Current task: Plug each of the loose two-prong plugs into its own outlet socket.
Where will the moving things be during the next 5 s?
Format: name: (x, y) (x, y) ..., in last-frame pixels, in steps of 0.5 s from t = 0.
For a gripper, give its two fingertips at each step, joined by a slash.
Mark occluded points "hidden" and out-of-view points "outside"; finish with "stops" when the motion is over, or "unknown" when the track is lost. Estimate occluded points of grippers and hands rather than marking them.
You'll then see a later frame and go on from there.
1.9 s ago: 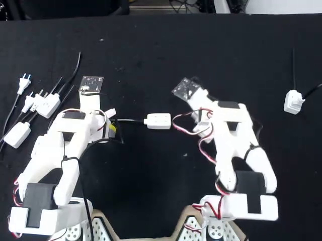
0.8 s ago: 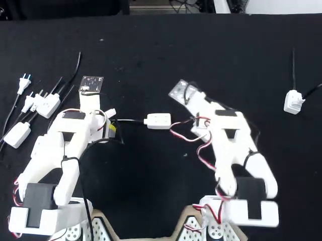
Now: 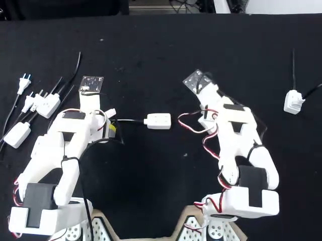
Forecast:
left gripper: (112, 128)/(95, 127) (112, 128)/(95, 127) (112, 128)/(95, 127) (112, 128)/(95, 127) (112, 128)/(95, 127) (112, 128)/(95, 127) (112, 128)/(95, 127) (112, 128)/(95, 127) (112, 124)/(92, 124) (112, 119)/(89, 120) (112, 113)/(86, 116)
right gripper: (202, 123)/(206, 118) (199, 123)/(203, 118) (197, 120)/(202, 115) (197, 121)/(201, 116) (190, 129)/(194, 124) (177, 130)/(181, 125) (163, 130)/(168, 125) (149, 130)/(154, 125) (135, 135)/(139, 130) (123, 139)/(128, 134) (122, 138)/(127, 133)

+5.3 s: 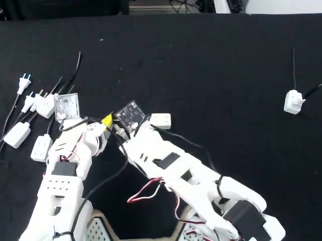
left gripper: (112, 112)/(86, 115) (112, 112)/(86, 115) (123, 120)/(97, 119) (124, 122)/(99, 121) (124, 122)/(99, 121) (122, 116)/(97, 117) (121, 111)/(96, 114) (120, 112)/(96, 114) (120, 112)/(95, 114) stops

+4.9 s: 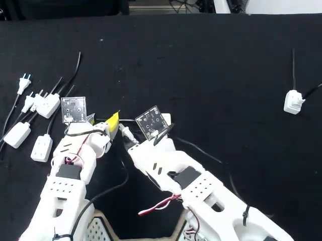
white two-prong plug: (127, 133) (126, 132) (123, 138) (123, 140) (124, 141) (125, 140) (129, 137) hidden hidden hidden hidden
left gripper: (119, 111)/(95, 113) (114, 111)/(94, 113) (119, 113)/(93, 113) (121, 117)/(94, 116) (122, 121)/(95, 119) (119, 118)/(92, 117) (103, 110)/(76, 114) (99, 109)/(72, 115) (94, 111)/(70, 116) (91, 112)/(69, 118) (91, 112)/(70, 118)
right gripper: (124, 137)/(131, 132) (123, 136)/(130, 131) (119, 141)/(126, 136) (119, 143)/(127, 137) (121, 144)/(128, 138) (122, 145)/(129, 137) (126, 142)/(133, 135) (138, 133)/(144, 127) (145, 130)/(151, 125) (146, 138)/(151, 133) (149, 151)/(154, 146)

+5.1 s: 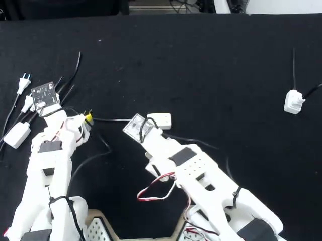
right gripper: (149, 153)/(154, 148) (149, 154)/(154, 149) (150, 155)/(155, 150) (150, 157)/(155, 152) (150, 158)/(155, 153) (148, 157)/(153, 152) (145, 156)/(150, 151) (145, 155)/(150, 150) (144, 154)/(149, 149) (138, 148)/(144, 142) (124, 145)/(131, 138)

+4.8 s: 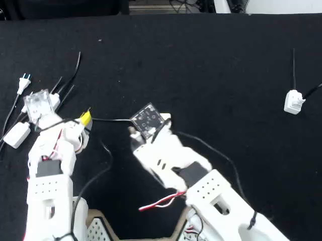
white two-prong plug: (136, 136) (115, 146) (112, 150) (112, 152) (116, 153) (117, 150) (118, 148) (123, 145) (126, 146) (126, 145) (129, 142)
left gripper: (90, 109)/(64, 116) (105, 108)/(78, 114) (113, 115)/(87, 116) (116, 118)/(90, 118) (117, 116)/(90, 116) (117, 117)/(90, 117) (119, 118)/(92, 117) (125, 122)/(99, 119) (125, 121)/(99, 117) (124, 120)/(98, 117) (116, 115)/(90, 115)
right gripper: (132, 141)/(140, 135) (112, 151)/(119, 144) (111, 155)/(117, 148) (111, 157)/(117, 150) (114, 158)/(120, 151) (116, 157)/(122, 150) (116, 153)/(122, 147) (120, 150)/(126, 143) (123, 151)/(130, 144) (123, 150)/(130, 143) (126, 147)/(133, 140)

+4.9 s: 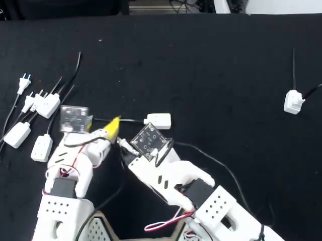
white two-prong plug: (125, 145) (143, 134) hidden hidden hidden hidden hidden hidden (173, 110) (169, 111) (169, 111)
left gripper: (119, 116)/(93, 115) (104, 109)/(77, 114) (108, 107)/(85, 111) (110, 115)/(90, 118) (113, 122)/(95, 124) (115, 129)/(96, 130) (113, 126)/(96, 127) (113, 135)/(95, 135) (114, 143)/(96, 142) (117, 144)/(99, 143) (117, 141)/(99, 140)
right gripper: (122, 149)/(129, 143) (139, 138)/(147, 132) (149, 126)/(154, 122) (155, 124)/(160, 120) (160, 122)/(166, 119) (168, 123)/(174, 119) (172, 119)/(178, 115) (173, 114)/(179, 110) (171, 111)/(177, 108) (166, 112)/(172, 109) (171, 115)/(177, 111)

